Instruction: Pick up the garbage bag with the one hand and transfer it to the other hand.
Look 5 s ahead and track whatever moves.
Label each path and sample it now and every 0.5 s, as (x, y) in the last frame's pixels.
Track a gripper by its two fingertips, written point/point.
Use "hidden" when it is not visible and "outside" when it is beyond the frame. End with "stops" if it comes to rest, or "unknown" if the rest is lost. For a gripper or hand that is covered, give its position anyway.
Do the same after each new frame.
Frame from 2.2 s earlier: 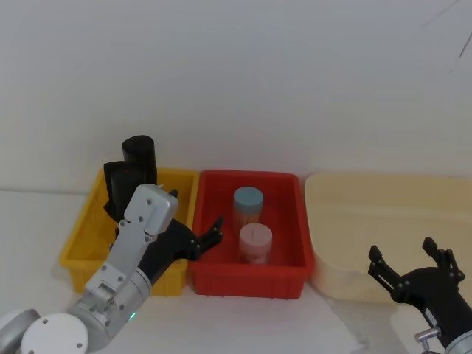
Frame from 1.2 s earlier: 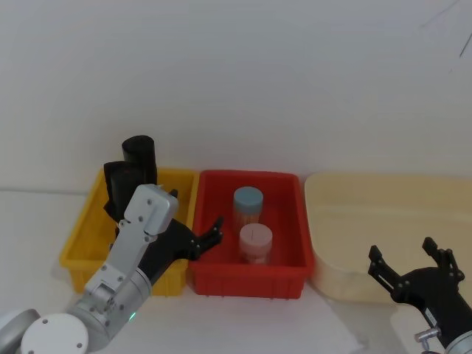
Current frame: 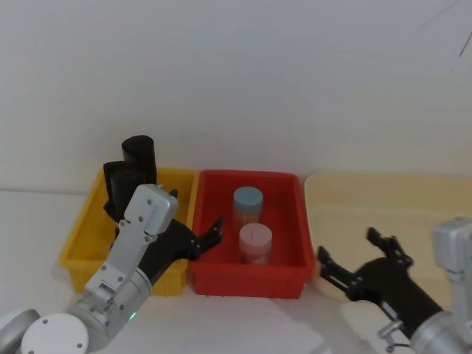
pink-lidded jar: (255, 244) (255, 244) (255, 244) (255, 244) (258, 242) (259, 241) (262, 239) (275, 215) (315, 184) (347, 185) (364, 203)
robot's right gripper: (319, 251)/(366, 231) (258, 240)/(301, 213) (231, 241)/(270, 210) (231, 237)/(268, 207) (237, 235)/(274, 207) (238, 240)/(273, 213) (243, 237)/(267, 218) (251, 212)/(276, 194) (299, 158)/(329, 144) (339, 177)/(368, 162) (345, 197)/(386, 175)

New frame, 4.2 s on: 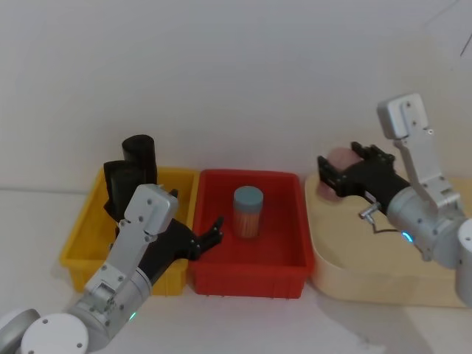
pink-lidded jar: (337, 174) (354, 192) (371, 210) (385, 225) stops
black garbage bag roll: (128, 210) (128, 210) (128, 210) (128, 210) (128, 210) (128, 210) (128, 210) (128, 210) (129, 204) (135, 180) (162, 147)
robot's left gripper: (179, 188)/(223, 215) (179, 188)/(223, 215) (179, 188)/(223, 215) (172, 197)/(216, 224) (127, 204)/(175, 226) (97, 190)/(145, 210) (103, 182)/(147, 201) (119, 178)/(154, 194) (129, 178)/(149, 188) (135, 148)/(154, 157) (166, 115)/(184, 125)
robot's right gripper: (321, 161)/(351, 147) (342, 189)/(379, 170) (346, 200)/(388, 177) (349, 202)/(390, 180) stops

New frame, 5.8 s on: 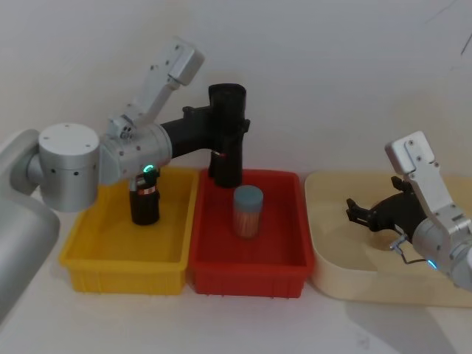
black garbage bag roll: (227, 135) (236, 135) (243, 134) (245, 134) (246, 134) (246, 134) (245, 135) (245, 135) (244, 135) (242, 136) (258, 136)
robot's left gripper: (235, 108)/(251, 119) (248, 107)/(263, 119) (252, 107)/(267, 119) (253, 107)/(268, 119) (253, 107)/(268, 119) (253, 107)/(268, 119) (253, 107)/(268, 119) (253, 107)/(268, 119) (253, 107)/(268, 119) (253, 107)/(268, 119) (248, 103)/(274, 123)
robot's right gripper: (349, 203)/(391, 181) (331, 199)/(372, 176) (287, 188)/(326, 165) (268, 177)/(308, 162) (249, 173)/(289, 163) (234, 175)/(274, 164) (223, 175)/(263, 164) (216, 163)/(257, 154) (209, 154)/(249, 146) (212, 150)/(240, 144) (217, 147)/(238, 143)

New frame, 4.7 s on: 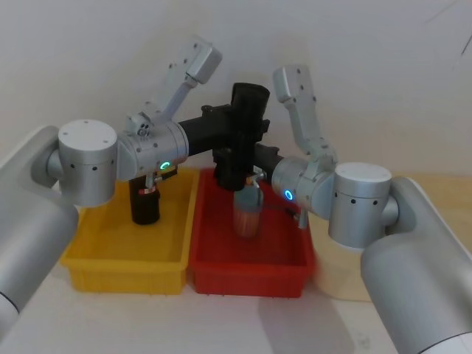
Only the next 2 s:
black garbage bag roll: (240, 136) (269, 135) (298, 134) (345, 152) (398, 174)
robot's left gripper: (253, 106)/(269, 119) (245, 101)/(276, 125) stops
robot's right gripper: (214, 149)/(237, 144) (222, 145)/(244, 141) (269, 143)/(291, 140) (340, 154)/(363, 151) (369, 163)/(405, 157)

